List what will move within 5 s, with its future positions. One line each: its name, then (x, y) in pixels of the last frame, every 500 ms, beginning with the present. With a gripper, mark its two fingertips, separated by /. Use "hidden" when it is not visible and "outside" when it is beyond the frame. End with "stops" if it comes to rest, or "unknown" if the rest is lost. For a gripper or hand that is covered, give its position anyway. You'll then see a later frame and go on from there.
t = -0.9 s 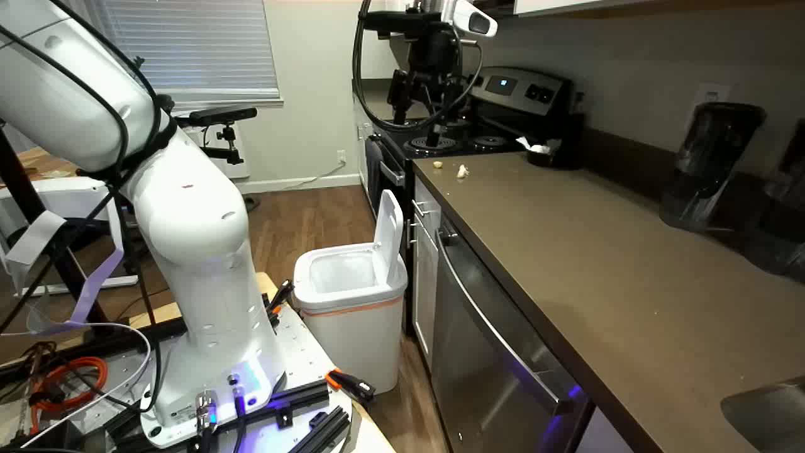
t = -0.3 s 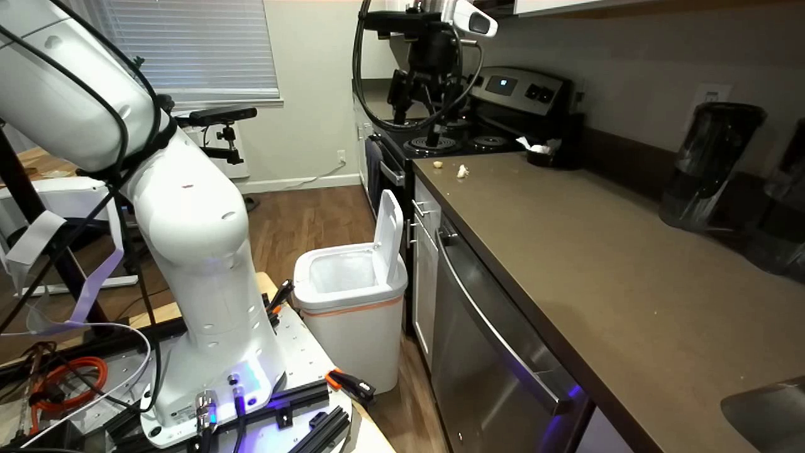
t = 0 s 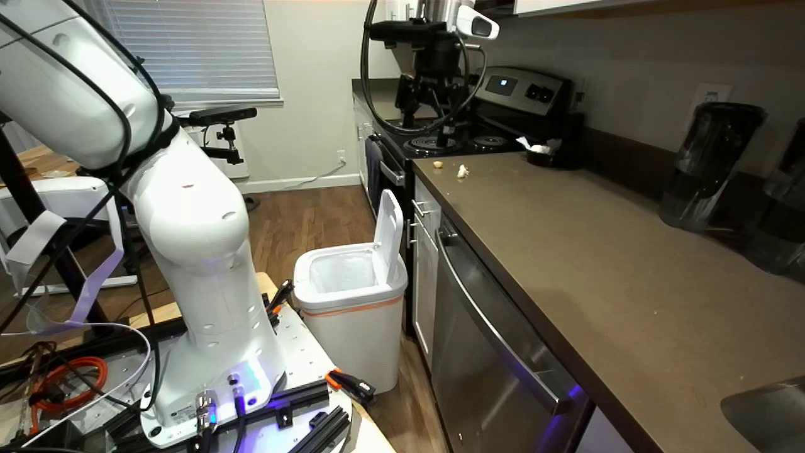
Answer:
small beige food scrap: (460, 175) (460, 175) (460, 175) (460, 175) (460, 175) (460, 175) (460, 175) (457, 173) (453, 171) (448, 169) (424, 165)
black two-finger gripper: (406, 128)/(445, 132) (429, 139)/(466, 141) (453, 141)/(488, 143) (458, 150)/(490, 152) (458, 162)/(487, 164) (451, 174)/(477, 176) (447, 174)/(471, 176) (445, 173)/(465, 175) (444, 171)/(458, 173) (444, 170)/(452, 171) (420, 165)/(428, 166)

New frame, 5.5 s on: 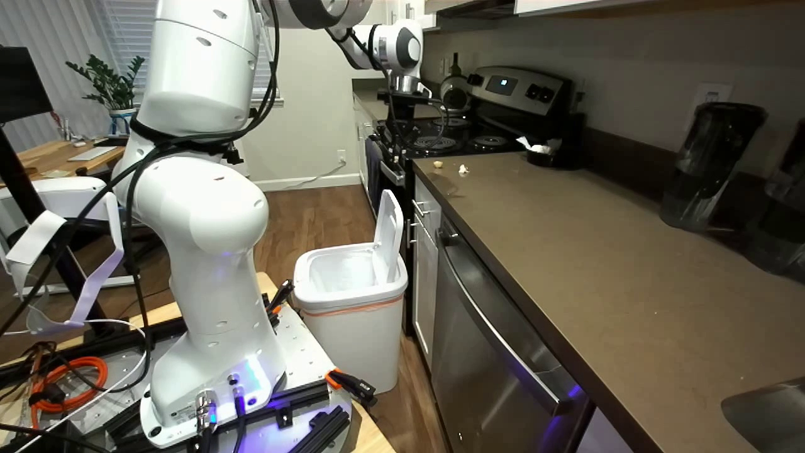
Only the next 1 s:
black two-finger gripper: (392, 160)/(401, 161) (372, 158)/(393, 160) (360, 157)/(387, 160)

